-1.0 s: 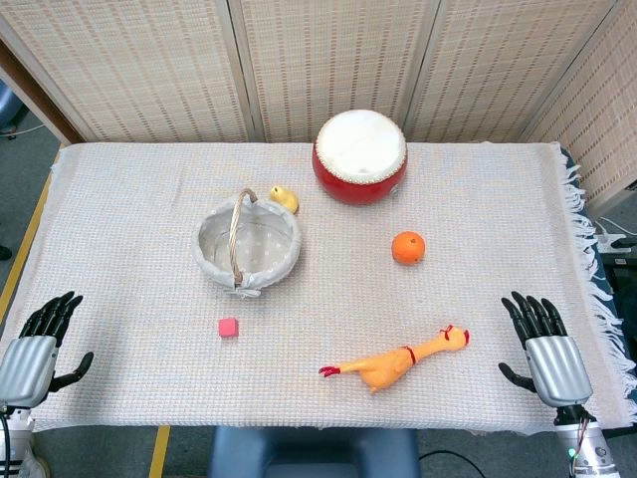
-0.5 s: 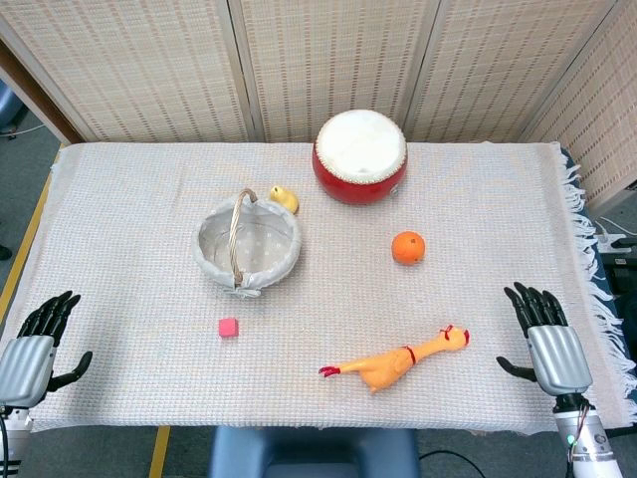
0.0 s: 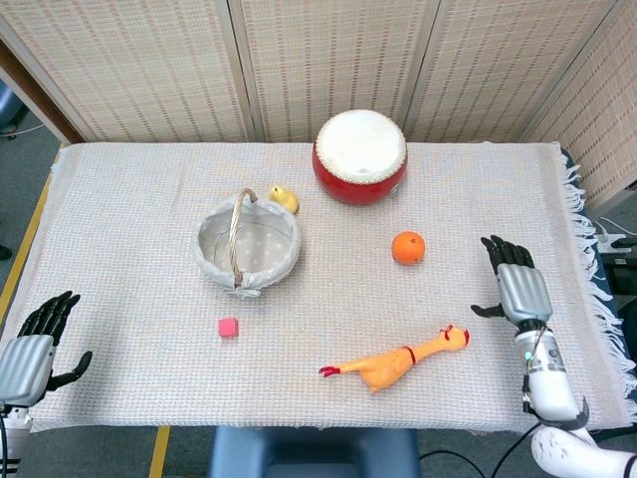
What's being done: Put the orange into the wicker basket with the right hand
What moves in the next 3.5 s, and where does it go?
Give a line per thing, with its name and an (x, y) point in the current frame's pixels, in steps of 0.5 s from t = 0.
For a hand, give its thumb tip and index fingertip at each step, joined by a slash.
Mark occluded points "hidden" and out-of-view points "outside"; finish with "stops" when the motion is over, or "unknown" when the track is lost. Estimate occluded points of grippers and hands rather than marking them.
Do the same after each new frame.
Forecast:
orange: (408, 248) (408, 248) (403, 250) (377, 240) (327, 231) (275, 242) (244, 240) (252, 253)
right hand: (472, 307)/(482, 238) (410, 278)/(419, 217) (393, 267)/(403, 214) (362, 252)/(373, 204) (314, 245)/(319, 200) (264, 259)/(263, 218) (266, 265)/(267, 196) (338, 283)/(331, 210)

